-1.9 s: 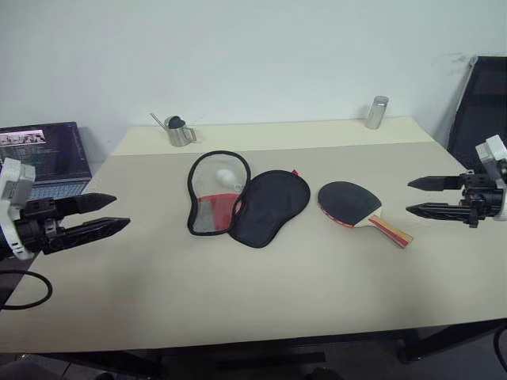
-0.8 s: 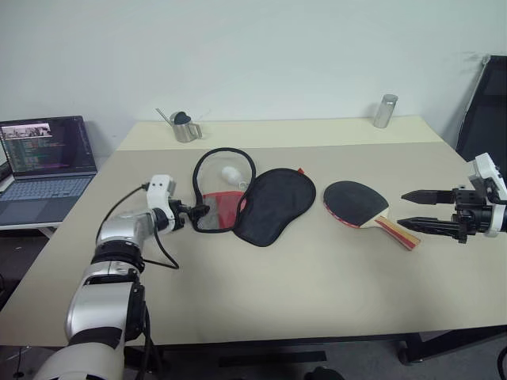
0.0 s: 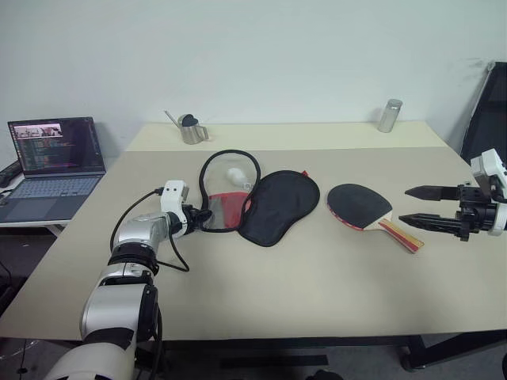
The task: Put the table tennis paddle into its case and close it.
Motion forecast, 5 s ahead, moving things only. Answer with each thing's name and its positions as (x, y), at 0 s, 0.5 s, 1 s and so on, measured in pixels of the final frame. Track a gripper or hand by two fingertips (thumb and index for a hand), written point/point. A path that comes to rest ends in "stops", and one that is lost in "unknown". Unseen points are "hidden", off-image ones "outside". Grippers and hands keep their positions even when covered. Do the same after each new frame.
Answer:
table tennis paddle: (368, 212) (365, 211) (365, 211) (368, 211) (368, 211) (368, 211) (366, 211) (368, 212) (360, 209) (358, 203) (312, 170)
black and red paddle case: (254, 199) (252, 199) (247, 190) (250, 184) (257, 183) (261, 184) (260, 185) (261, 186) (251, 188) stops
white plush zipper charm: (236, 176) (234, 176) (233, 176) (234, 177) (235, 177) (236, 177) (234, 177) (236, 177) (227, 179) stops
left gripper: (208, 215)/(212, 213) (204, 215)/(206, 218) (198, 206)/(201, 209) (205, 202)/(208, 205) (218, 200)/(221, 203) (224, 200)/(234, 203) (218, 192)/(236, 196) (218, 186)/(237, 203) (225, 183)/(240, 203) (222, 182)/(237, 201) (217, 182)/(233, 199)
right gripper: (405, 192)/(398, 218) (400, 192)/(394, 216) (400, 190)/(394, 215) (399, 192)/(393, 218) (400, 199)/(396, 226) (401, 204)/(397, 231) (406, 212)/(395, 234) (402, 229)/(383, 241) (387, 225)/(368, 234) (380, 222)/(368, 227) (330, 192)/(320, 196)

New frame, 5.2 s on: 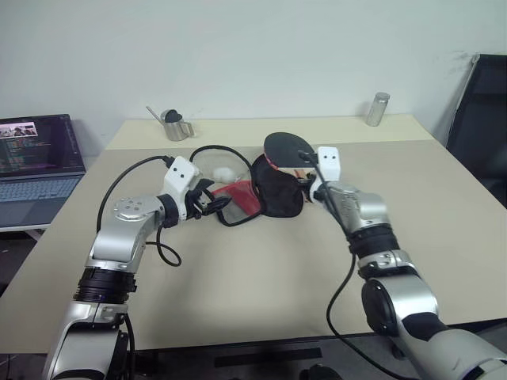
table tennis paddle: (291, 155) (279, 159) (270, 168) (269, 174) (271, 176) (274, 177) (275, 177) (277, 177) (271, 180) (271, 182) (277, 182)
black and red paddle case: (250, 184) (244, 185) (239, 186) (239, 186) (240, 186) (241, 186) (242, 186) (245, 184) (242, 182) (254, 180) (274, 179)
white plush zipper charm: (224, 175) (218, 176) (213, 177) (212, 177) (213, 177) (213, 177) (216, 177) (219, 177) (219, 178) (222, 179) (227, 180)
left gripper: (215, 181)/(231, 199) (213, 190)/(231, 207) (210, 193)/(229, 210) (210, 193)/(228, 210) (201, 189)/(221, 204) (189, 186)/(212, 196) (199, 195)/(221, 202) (208, 200)/(221, 205) (201, 194)/(207, 196) (227, 182)/(232, 185) (272, 175)/(279, 178)
right gripper: (308, 178)/(298, 182) (292, 183)/(282, 186) (283, 192)/(273, 195) (282, 195)/(265, 198) (292, 184)/(271, 193) (305, 170)/(284, 187) (305, 179)/(282, 195) (308, 184)/(285, 200) (314, 185)/(292, 202) (315, 187)/(294, 205) (314, 191)/(294, 209)

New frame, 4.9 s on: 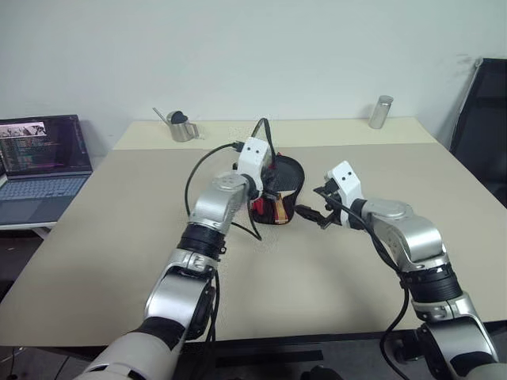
table tennis paddle: (276, 182) (277, 181) (276, 181) (270, 181) (272, 181) (265, 181) stops
black and red paddle case: (273, 178) (275, 185) (274, 187) (269, 187) (270, 187) (263, 187) stops
white plush zipper charm: (227, 180) (227, 180) (224, 180) (221, 182) (222, 181) (214, 182) stops
left gripper: (268, 173)/(274, 176) (291, 183)/(299, 185) (279, 161)/(299, 171) (220, 158)/(241, 173) (181, 186)/(203, 200) (180, 188)/(203, 203) (177, 187)/(200, 202) (177, 189)/(200, 204) stops
right gripper: (314, 190)/(294, 208) (317, 194)/(296, 211) (322, 192)/(299, 208) (318, 177)/(312, 173) (311, 215)/(298, 194) (292, 213)/(281, 193) (279, 212)/(267, 193) (276, 211)/(265, 194) (276, 209)/(265, 196) (276, 207)/(274, 201) (280, 208)/(277, 204)

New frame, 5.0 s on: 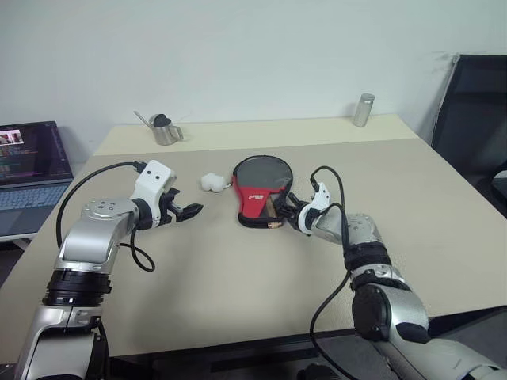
table tennis paddle: (264, 184) (265, 214) (276, 231) (280, 248) (279, 252) stops
black and red paddle case: (262, 190) (263, 222) (275, 240) (280, 258) (278, 262) stops
white plush zipper charm: (212, 183) (216, 183) (229, 192) (233, 203) stops
left gripper: (180, 191)/(204, 206) (179, 192)/(202, 206) (195, 190)/(215, 206) (204, 189)/(223, 205) (203, 189)/(222, 205) (204, 189)/(221, 207) (210, 190)/(222, 212) (208, 179)/(224, 198) (220, 187)/(239, 198) (231, 199)/(248, 205) (237, 207)/(246, 209)
right gripper: (280, 208)/(277, 204) (288, 241)/(285, 236) (303, 265)/(299, 260) (307, 282)/(303, 275) (299, 287)/(296, 281) (302, 268)/(295, 267) (322, 221)/(305, 233) (292, 213)/(271, 232) (280, 228)/(259, 247) (279, 233)/(258, 251) (277, 235)/(256, 253)

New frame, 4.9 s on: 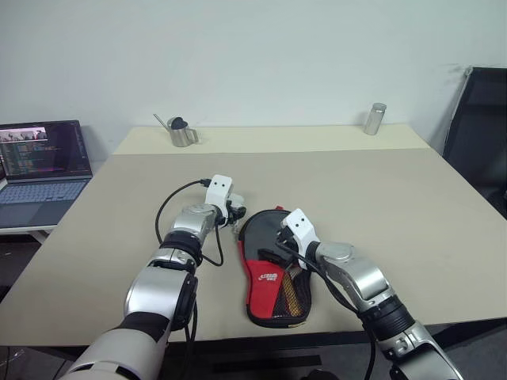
white plush zipper charm: (234, 205) (246, 200) (263, 190) (284, 181) (302, 177) (302, 187) (297, 195) (295, 198) (295, 198) (293, 199) (291, 199)
white VR controller: hidden hidden (1, 140) (17, 133) (28, 145) (20, 175) hidden hidden hidden hidden hidden
left gripper: (235, 207)/(246, 210) (243, 204)/(249, 207) (259, 196)/(263, 199) (278, 188)/(282, 191) (296, 182)/(300, 185) (296, 188)/(301, 193) (298, 186)/(298, 211) (294, 189)/(296, 219) (281, 194)/(289, 221) (278, 206)/(291, 231) (282, 223)/(298, 244)
right gripper: (278, 234)/(257, 253) (273, 239)/(252, 257) (269, 246)/(247, 265) (266, 251)/(245, 271) (266, 252)/(246, 272) (266, 251)/(246, 272) (264, 250)/(245, 271) (272, 250)/(254, 270) (286, 250)/(268, 270) (312, 236)/(296, 256) (320, 189)/(301, 199)
human hand: outside outside outside (31, 148)/(21, 111) (37, 167)/(41, 127) (22, 196)/(45, 157) outside outside outside outside outside

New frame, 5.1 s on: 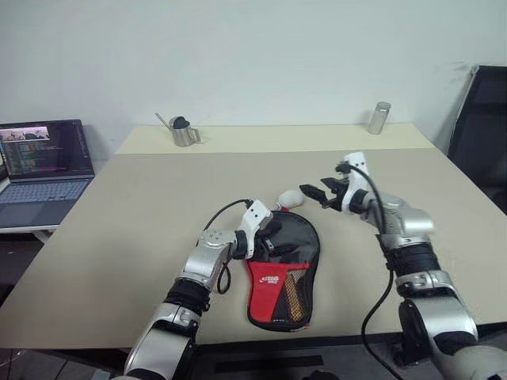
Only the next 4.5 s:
table tennis paddle: (283, 257) (281, 257) (280, 257) (280, 257) (280, 257) (280, 259) (287, 260) (292, 260) (298, 261) (303, 264)
black and red paddle case: (281, 268) (279, 268) (278, 268) (278, 268) (278, 268) (279, 269) (285, 269) (291, 270) (296, 272) (300, 274)
white plush zipper charm: (291, 199) (288, 199) (288, 199) (288, 199) (288, 199) (297, 199) (324, 199) (354, 226) (359, 271) (362, 340)
white VR controller: hidden hidden hidden hidden (4, 203) (9, 198) (2, 235) hidden hidden hidden
left gripper: (282, 226)/(299, 245) (271, 230)/(288, 250) (261, 234)/(280, 253) (276, 230)/(294, 249) (276, 226)/(294, 243) (279, 226)/(296, 243) (285, 224)/(303, 241) (292, 223)/(310, 240) (299, 224)/(316, 241) (303, 226)/(321, 241)
right gripper: (320, 180)/(299, 187) (302, 189)/(283, 195) (291, 195)/(273, 199) (288, 196)/(273, 199) (289, 199)/(282, 204) (294, 199)/(286, 206) (321, 201)/(314, 207) (359, 222)/(353, 229) (369, 267)/(364, 275) (372, 332)/(370, 345)
human hand: outside outside outside (1, 198)/(6, 203) (6, 208)/(29, 213) (9, 203)/(36, 207) (2, 244)/(24, 250) outside outside outside

